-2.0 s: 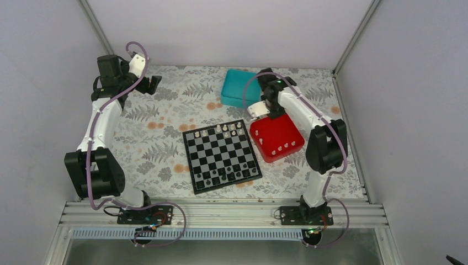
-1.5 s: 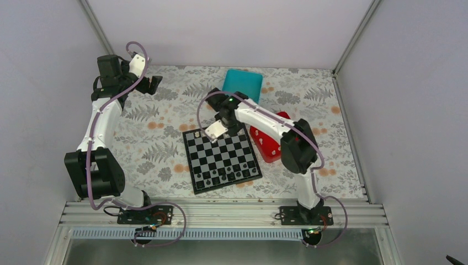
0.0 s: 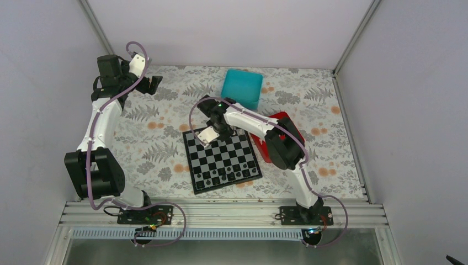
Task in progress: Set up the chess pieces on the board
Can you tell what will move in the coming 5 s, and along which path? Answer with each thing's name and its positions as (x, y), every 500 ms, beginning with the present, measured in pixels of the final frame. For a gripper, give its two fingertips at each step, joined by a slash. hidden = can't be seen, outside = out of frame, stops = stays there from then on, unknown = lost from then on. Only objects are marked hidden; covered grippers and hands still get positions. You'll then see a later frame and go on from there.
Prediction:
tall white chess piece: (260, 141) (260, 141) (260, 141) (260, 141) (260, 141) (260, 141) (260, 141) (260, 140) (262, 134) (264, 124) hidden
robot's right gripper: (220, 136)/(219, 135) (221, 136)/(219, 134) (219, 133)/(216, 129) (230, 106)/(228, 100) (265, 116)/(265, 110) (265, 135)/(265, 127) (263, 143)/(263, 134) (261, 143)/(261, 136) (262, 140)/(262, 138) (258, 112)/(258, 109) (216, 119)/(215, 117)

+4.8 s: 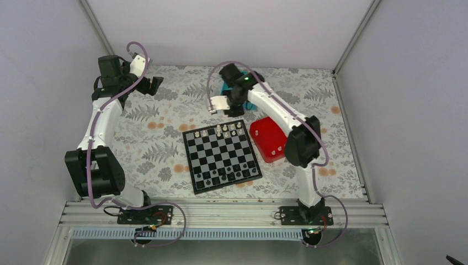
robot's left gripper: (142, 67)/(162, 79) (143, 67)/(163, 79) (143, 67)/(163, 79) (143, 67)/(163, 79) (143, 67)/(163, 79) (143, 67)/(163, 79) (143, 68)/(163, 79) (140, 65)/(160, 79) (138, 68)/(158, 80) (132, 72)/(153, 82) (130, 76)/(152, 86)
robot's right gripper: (226, 113)/(226, 111) (210, 126)/(209, 124) (211, 129)/(210, 127) (212, 130)/(211, 127) (212, 131)/(210, 127) (213, 131)/(211, 125) (252, 108)/(252, 99) (280, 109)/(282, 102) (277, 122)/(278, 114) (269, 132)/(267, 125) (260, 130)/(257, 122)

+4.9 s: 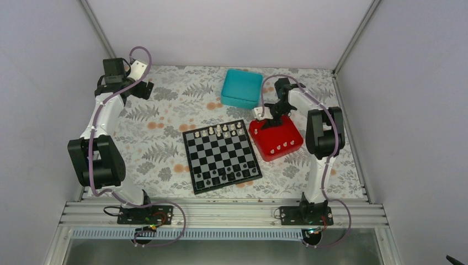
white rook: (256, 131) (256, 131) (255, 130) (259, 124) hidden hidden hidden hidden hidden (189, 136) (189, 136)
robot's left gripper: (130, 76)/(152, 86) (132, 76)/(153, 86) (134, 76)/(155, 87) (136, 76)/(157, 87) (137, 73)/(157, 85) (140, 78)/(160, 91) (142, 86)/(162, 99) (143, 87)/(162, 101) (144, 87)/(162, 101) (144, 83)/(163, 97) (156, 85)/(172, 99)
robot's right gripper: (261, 129)/(258, 122) (257, 133)/(254, 126) (255, 133)/(254, 130) (258, 128)/(258, 126) (246, 110)/(245, 108) (199, 127)/(197, 124) (187, 131)/(186, 129) (187, 134)/(185, 132) (187, 136)/(185, 131) (194, 121)/(190, 109) (245, 116)/(245, 106)

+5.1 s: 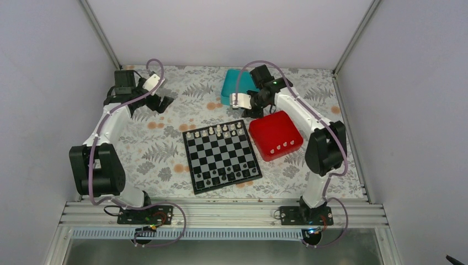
robot's right gripper: (243, 117)/(243, 108) (232, 119)/(231, 113) (225, 134)/(224, 129) (222, 137)/(221, 133) (222, 138)/(221, 133) (221, 135)/(220, 131) (219, 135)/(218, 130) (218, 137)/(217, 132) stops

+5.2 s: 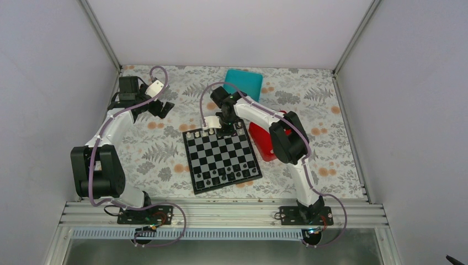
red tray: (276, 136) (276, 136) (276, 136) (276, 136) (276, 136) (276, 136) (275, 135) (274, 128) stops
white pawn: (272, 152) (272, 152) (272, 152) (272, 152) (272, 152) (272, 152) (273, 150) (276, 143) (277, 140) stops
white pawn: hidden hidden (279, 147) (279, 147) (279, 147) (279, 147) (279, 145) (280, 138) (281, 134) stops
white pawn: hidden hidden (285, 144) (285, 144) (285, 144) (285, 144) (285, 142) (285, 134) (284, 129) stops
white pawn: hidden hidden (292, 143) (292, 143) (292, 143) (292, 143) (291, 140) (290, 130) (290, 125) stops
robot's left gripper: (157, 92)/(173, 105) (156, 92)/(173, 105) (156, 89)/(172, 103) (158, 74)/(175, 89) (180, 55)/(194, 75) (186, 59)/(200, 78) (196, 54)/(209, 75) (238, 65)/(242, 86) (247, 94)/(247, 101) (251, 108)/(251, 108) (249, 115)/(249, 115)
robot's right gripper: (219, 136)/(219, 133) (219, 135)/(219, 130) (260, 108)/(261, 100) (287, 121)/(289, 115) (297, 127)/(298, 126) (296, 154)/(296, 153) (297, 154)/(298, 153) (297, 139)/(297, 139) (304, 128)/(305, 127) (308, 118)/(310, 117) (307, 118)/(308, 118)

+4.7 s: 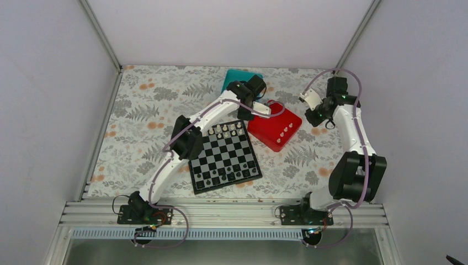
red tray: (274, 126) (275, 126) (276, 127) (281, 130) (282, 132) (285, 135) (287, 139) (287, 143) stops
white pawn: (279, 141) (280, 141) (282, 142) (290, 141) (293, 142) (296, 144) stops
white pawn: (282, 135) (283, 135) (284, 136) (289, 135) (292, 135) (293, 136) (294, 138) stops
white pawn: (290, 125) (292, 125) (292, 126) (293, 123) (292, 122) (290, 124) (289, 125) hidden hidden (282, 130) (282, 130)
robot's left gripper: (250, 115)/(250, 115) (250, 116)/(250, 116) (252, 121)/(252, 121) (257, 130)/(257, 130) (259, 136)/(259, 136) (263, 142)/(263, 142) (267, 149)/(267, 149) (271, 158)/(271, 158) (270, 158)/(270, 158) (270, 121)/(263, 136) (200, 60)/(207, 84)
robot's right gripper: (307, 117)/(309, 116) (307, 122)/(308, 121) (307, 131)/(308, 130) (305, 126)/(305, 126) (304, 117)/(304, 117) (300, 114)/(301, 114) (294, 116)/(295, 116) (289, 118)/(289, 118) (288, 117)/(289, 116) (295, 112)/(300, 108) (284, 133)/(287, 129)

